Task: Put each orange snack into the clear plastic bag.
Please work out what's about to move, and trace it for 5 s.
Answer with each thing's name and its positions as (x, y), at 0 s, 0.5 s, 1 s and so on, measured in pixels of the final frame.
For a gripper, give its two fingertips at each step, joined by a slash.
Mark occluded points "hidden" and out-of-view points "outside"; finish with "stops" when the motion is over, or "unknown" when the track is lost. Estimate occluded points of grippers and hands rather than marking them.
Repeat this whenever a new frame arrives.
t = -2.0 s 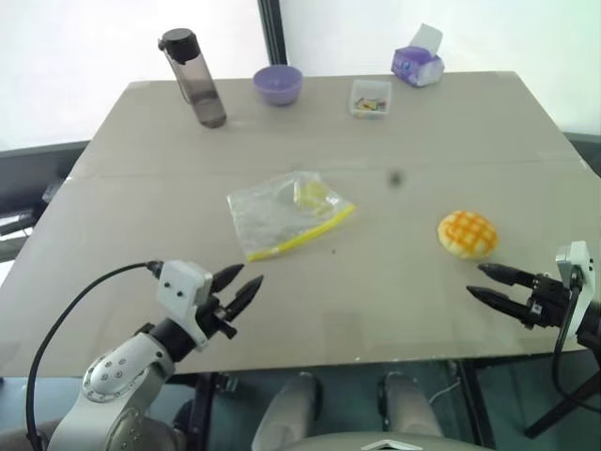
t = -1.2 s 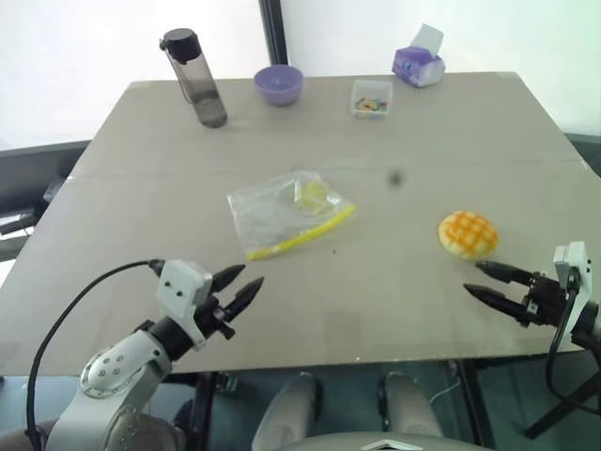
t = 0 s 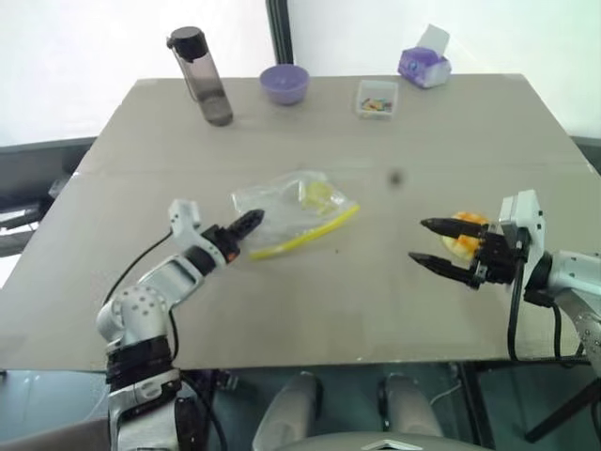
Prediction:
clear plastic bag with yellow zipper: (290, 213) (320, 212) (341, 211) (334, 216) (330, 212) (340, 189) (336, 177) (325, 185) (322, 185) (324, 183) (326, 181)
left gripper: (264, 210)/(261, 217) (297, 218)/(294, 224) (331, 225)/(328, 228) (329, 231)/(327, 235) (324, 229)/(323, 233) (337, 193)/(347, 206) (342, 175)/(353, 191) (344, 169)/(354, 182) stops
right gripper: (420, 222)/(408, 254) (411, 229)/(400, 259) (393, 227)/(386, 255) (378, 200)/(375, 221) (372, 195)/(373, 200) (374, 171)/(376, 175) (363, 156)/(364, 161) (352, 157)/(353, 161) stops

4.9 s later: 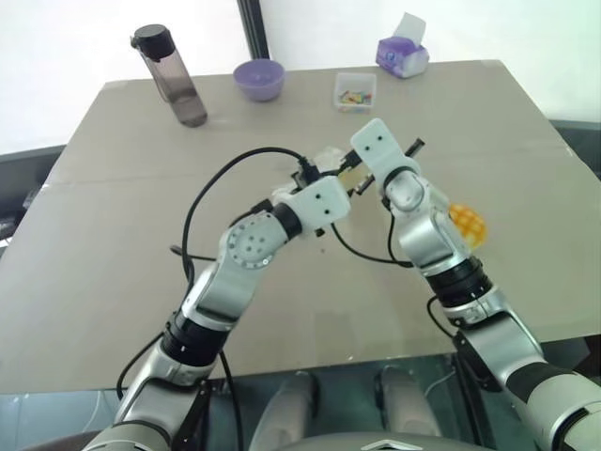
clear plastic bag with yellow zipper: (326, 181) (327, 181) (332, 180) (331, 181) (328, 172) (335, 155) (332, 151) (329, 153) (332, 166) (339, 169) (344, 169)
left gripper: (347, 170)/(356, 187) (343, 175)/(347, 183) (336, 178)/(339, 182) (332, 191)/(333, 195) (318, 189)/(322, 201) (302, 161)/(312, 184) (292, 149)/(304, 174) (298, 160)/(302, 172) (297, 167)/(299, 173) stops
right gripper: (348, 159)/(349, 163) (348, 159)/(349, 164) (362, 157)/(362, 162) (365, 157)/(365, 161) (362, 159)/(363, 163) (352, 156)/(352, 161) (341, 156)/(341, 161) (340, 155)/(340, 160) (362, 148)/(351, 166) (339, 159)/(334, 168) (330, 160)/(327, 164)

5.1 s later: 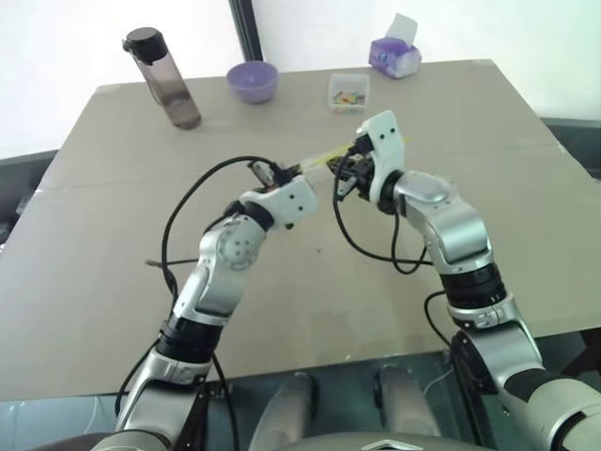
left gripper: (300, 165)/(302, 170) (301, 167)/(304, 172) (303, 167)/(305, 172) (302, 165)/(305, 171) (302, 165)/(305, 171) (308, 169)/(310, 174) (316, 175)/(317, 179) (320, 175)/(322, 180) (326, 179)/(328, 184) (326, 179)/(328, 185) (319, 180)/(322, 185)
right gripper: (330, 159)/(327, 163) (325, 160)/(321, 164) (338, 163)/(335, 167) (323, 164)/(319, 169) (330, 164)/(326, 169) (341, 162)/(338, 166) (350, 159)/(347, 164) (339, 166)/(336, 173) (356, 176)/(350, 189) (373, 177)/(361, 202) (410, 179)/(385, 214)

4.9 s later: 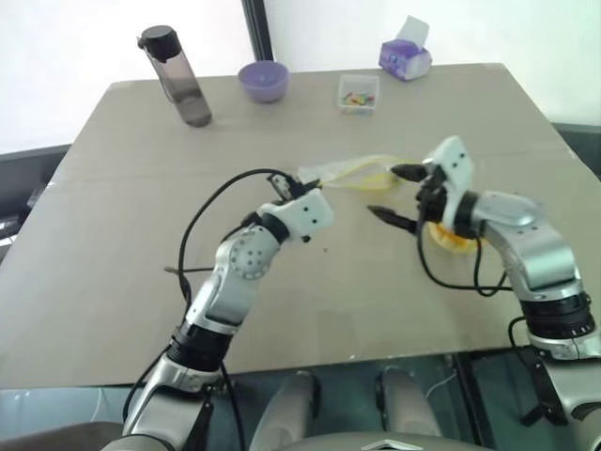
clear plastic bag with yellow zipper: (355, 175) (353, 176) (355, 176) (367, 179) (370, 191) (368, 193) (369, 192) (371, 191) (374, 190) (382, 186) (390, 181)
round orange bun: (457, 228) (462, 231) (460, 232) (414, 203) (399, 194) (395, 196) (389, 196) (383, 196) (382, 195) (383, 192) (385, 189)
left gripper: (319, 179)/(322, 185) (319, 181)/(321, 186) (320, 181)/(322, 186) (331, 185)/(332, 191) (351, 196)/(353, 203) (349, 199)/(351, 206) (342, 196)/(345, 202) (337, 193)/(340, 199) (338, 187)/(341, 193) (341, 171)/(343, 178) (344, 156)/(346, 163)
right gripper: (390, 169)/(366, 207) (470, 212)/(445, 233) (464, 220)/(455, 226) (416, 189)/(408, 198) (399, 182)/(393, 190) (392, 187)/(387, 194) (408, 192)/(396, 206) (430, 200)/(417, 224) (435, 189)/(426, 216) (449, 169)/(439, 194) (462, 148)/(453, 171)

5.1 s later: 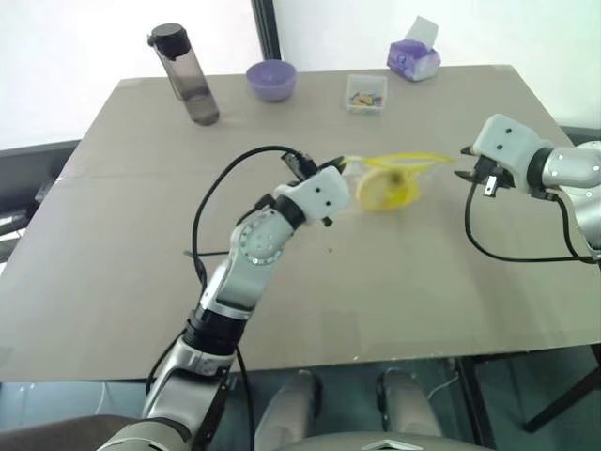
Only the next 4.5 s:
clear plastic bag with yellow zipper: (390, 181) (391, 183) (390, 184) (390, 184) (391, 185) (393, 185) (393, 182) (389, 171) (383, 168) (383, 205)
round orange bun: (384, 189) (386, 190) (385, 190) (385, 190) (385, 190) (387, 190) (390, 188) (393, 178) (382, 168) (387, 196)
left gripper: (344, 156)/(346, 163) (347, 159)/(348, 166) (348, 160)/(350, 166) (349, 161)/(351, 167) (356, 164)/(358, 172) (359, 166)/(361, 173) (356, 162)/(358, 170) (344, 141)/(346, 148) (340, 164)/(343, 170) (317, 220)/(328, 231)
right gripper: (460, 151)/(454, 172) (377, 149)/(374, 176) (361, 148)/(360, 174) (353, 158)/(353, 165) (367, 162)/(367, 169) (396, 159)/(397, 166) (431, 150)/(431, 156) (440, 128)/(439, 134) (438, 161)/(437, 167) (461, 210)/(449, 224)

